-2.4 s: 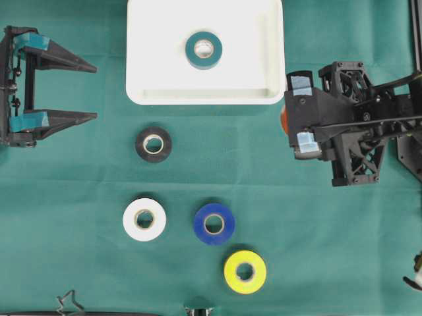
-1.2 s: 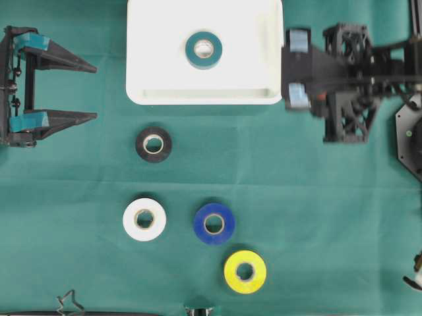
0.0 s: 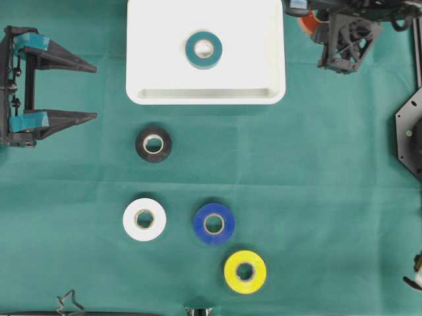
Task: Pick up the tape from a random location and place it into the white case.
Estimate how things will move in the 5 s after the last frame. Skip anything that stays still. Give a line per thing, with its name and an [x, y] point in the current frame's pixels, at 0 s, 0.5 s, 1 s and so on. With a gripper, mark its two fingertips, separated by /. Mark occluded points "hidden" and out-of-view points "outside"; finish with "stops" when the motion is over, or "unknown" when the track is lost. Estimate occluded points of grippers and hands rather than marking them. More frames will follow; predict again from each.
red tape roll: [319, 17] [277, 9] [246, 5] [246, 5] [245, 5] [245, 5] [244, 25] [240, 40] [242, 47] stops
robot's right gripper: [314, 38]/[319, 21] [271, 30]/[275, 12] [243, 23]/[246, 6] [242, 24]/[245, 6] [242, 23]/[246, 6] [242, 23]/[245, 6] [241, 42]/[244, 27] [236, 61]/[239, 47] [235, 71]/[242, 38] [239, 64]/[247, 24] [247, 39]/outside

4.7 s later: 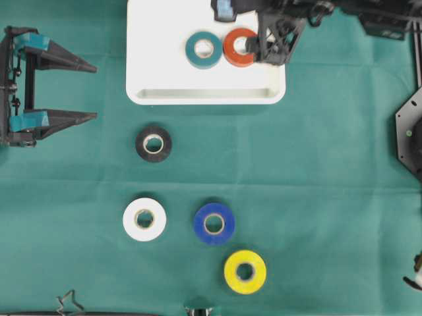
robot's left gripper: [95, 68]/[94, 121] [95, 68]/[94, 121] [95, 68]/[94, 121] [95, 68]/[94, 121] [95, 68]/[94, 121] [95, 68]/[94, 121] [95, 68]/[93, 121] [95, 110]/[82, 164] [86, 152]/[62, 206] [107, 158]/[85, 211] [151, 175]/[131, 228]
robot's right gripper: [245, 47]/[253, 4] [242, 47]/[251, 2] [231, 117]/[230, 71] [249, 116]/[250, 69] [297, 112]/[299, 61] [315, 126]/[317, 80] stops

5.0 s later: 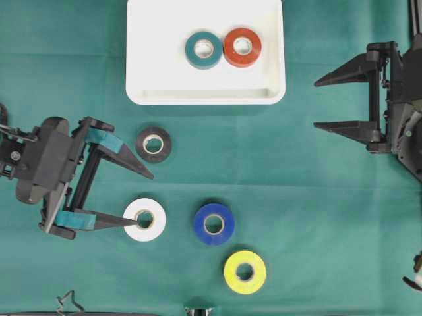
robot's left gripper: [151, 175]/[131, 228] [153, 176]/[134, 230] [150, 178]/[132, 230] [151, 176]/[132, 229] [151, 176]/[132, 229] [153, 177]/[134, 229] [159, 183]/[142, 230] [162, 190]/[146, 233] [161, 190]/[146, 230] [157, 200]/[152, 213] [157, 200]/[153, 210]

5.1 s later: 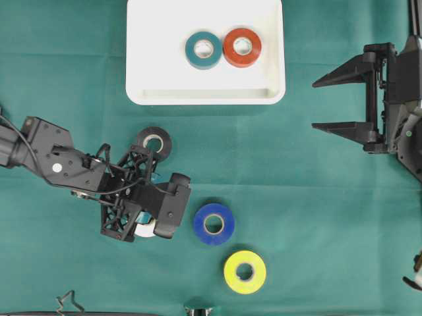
white tape roll: [145, 216] [142, 216] [138, 218] [133, 220] [131, 221] [130, 221] [140, 189] [156, 123] [165, 59] [167, 34] [166, 33]
robot's left gripper: [158, 200]/[154, 210] [155, 198]/[151, 210] [149, 195]/[144, 208] [141, 193]/[135, 208] [140, 193]/[134, 208] [139, 192]/[134, 207] [146, 173]/[142, 187] [164, 94]/[164, 108] [167, 31]/[169, 44] [166, 11]/[169, 24] [166, 11]/[169, 23]

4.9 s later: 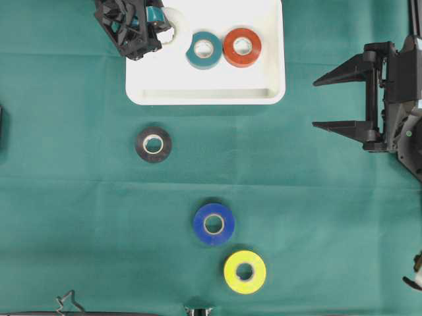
white tape roll: [166, 33] [168, 36] [171, 42] [171, 52] [170, 62] [170, 70] [170, 70] [170, 70] [170, 70] hidden [170, 70]
robot's left gripper: [166, 11]/[169, 23] [166, 12]/[170, 24] [170, 22]/[173, 34] [170, 44]/[173, 54] [169, 41]/[173, 56] [163, 26]/[175, 65] [158, 16]/[170, 57] [156, 4]/[168, 48] [174, 58]/[176, 105] [179, 77]/[178, 125] [169, 65]/[167, 117]

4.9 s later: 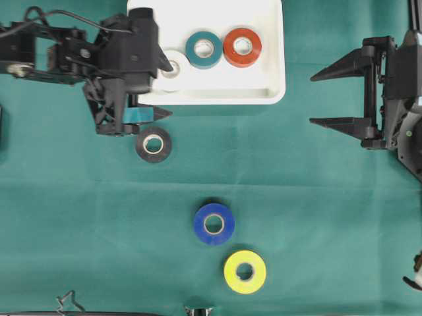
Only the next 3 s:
robot's left gripper: [172, 67]/[170, 119] [150, 54]/[150, 110] [114, 50]/[112, 109] [110, 60]/[108, 116] stops
robot's right gripper: [313, 124]/[315, 78] [311, 115]/[313, 66] [315, 105]/[319, 54] stops

